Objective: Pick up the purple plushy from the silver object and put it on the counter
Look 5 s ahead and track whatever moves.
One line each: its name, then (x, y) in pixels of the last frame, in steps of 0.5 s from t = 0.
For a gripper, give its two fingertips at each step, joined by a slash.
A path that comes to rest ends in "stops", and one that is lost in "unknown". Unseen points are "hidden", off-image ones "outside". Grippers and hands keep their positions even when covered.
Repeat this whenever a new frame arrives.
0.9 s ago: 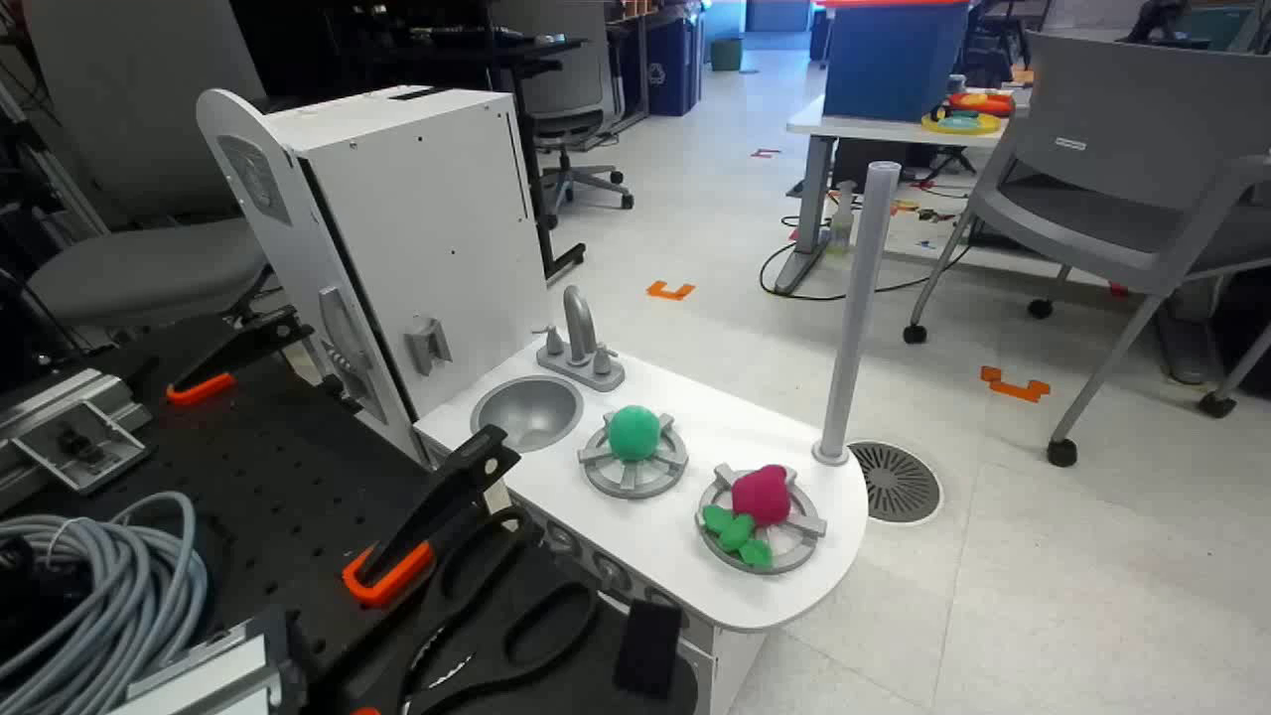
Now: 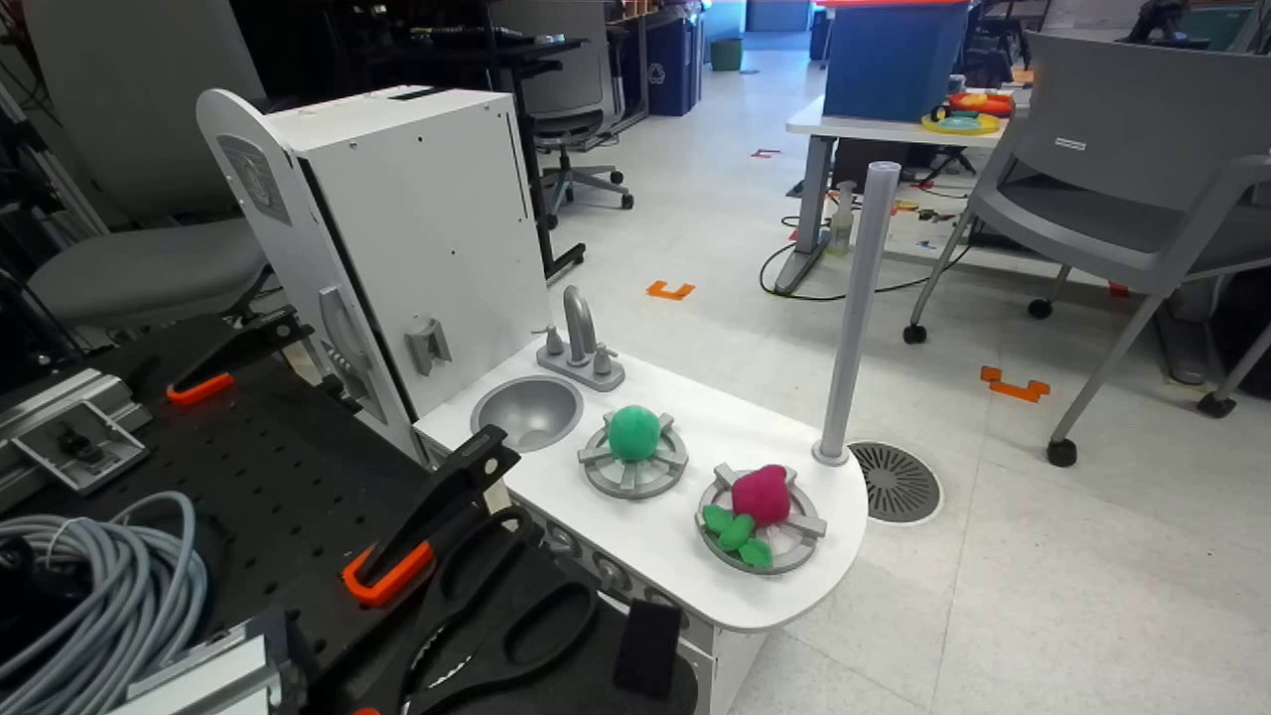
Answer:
purple plush beet with green leaves: (749, 514) (749, 514) (749, 514) (749, 514) (749, 514) (749, 514) (749, 514) (743, 518) (705, 534) (651, 553) (632, 549)
gripper: outside (886, 9)/(659, 38) (904, 365)/(757, 335) (820, 432)/(720, 405) (812, 485)/(724, 450) (799, 520)/(720, 481) (802, 531)/(728, 492) (775, 522)/(742, 506) (735, 528)/(723, 522) (658, 564)/(646, 557) (637, 556)/(626, 549)

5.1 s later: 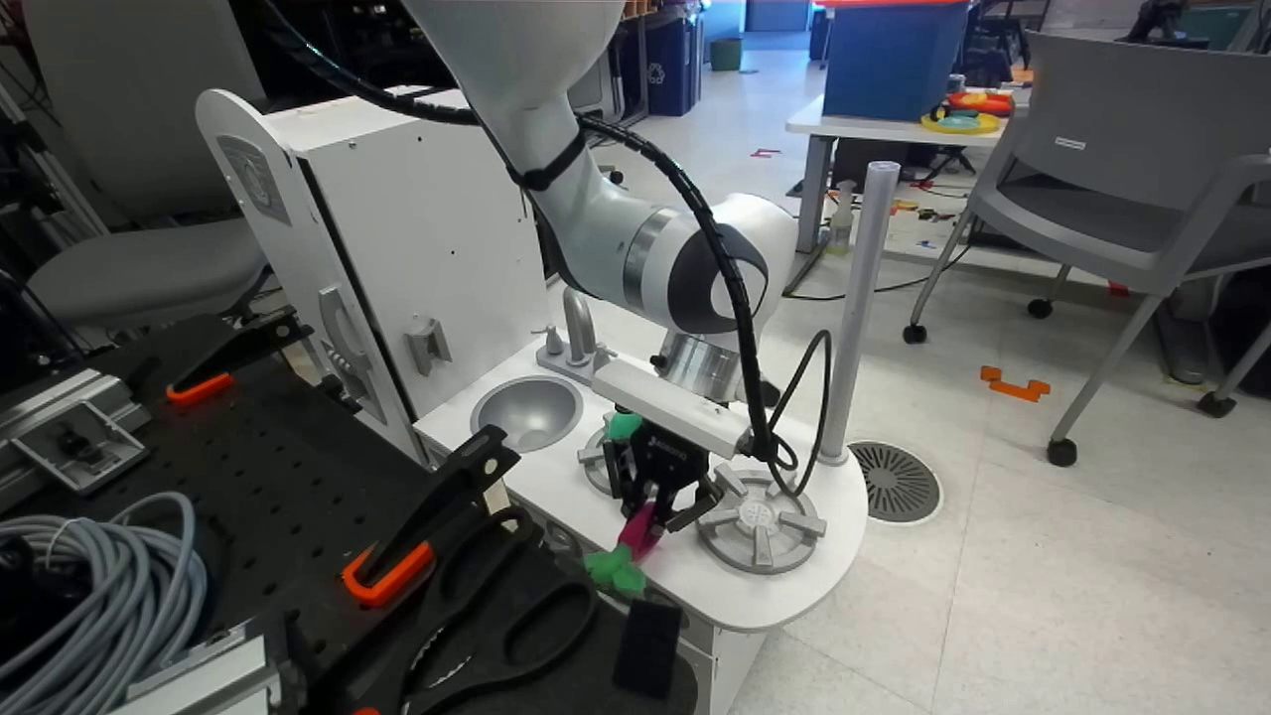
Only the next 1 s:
gripper: (639, 552)/(628, 546) (672, 542)/(633, 519) (668, 541)/(602, 496)

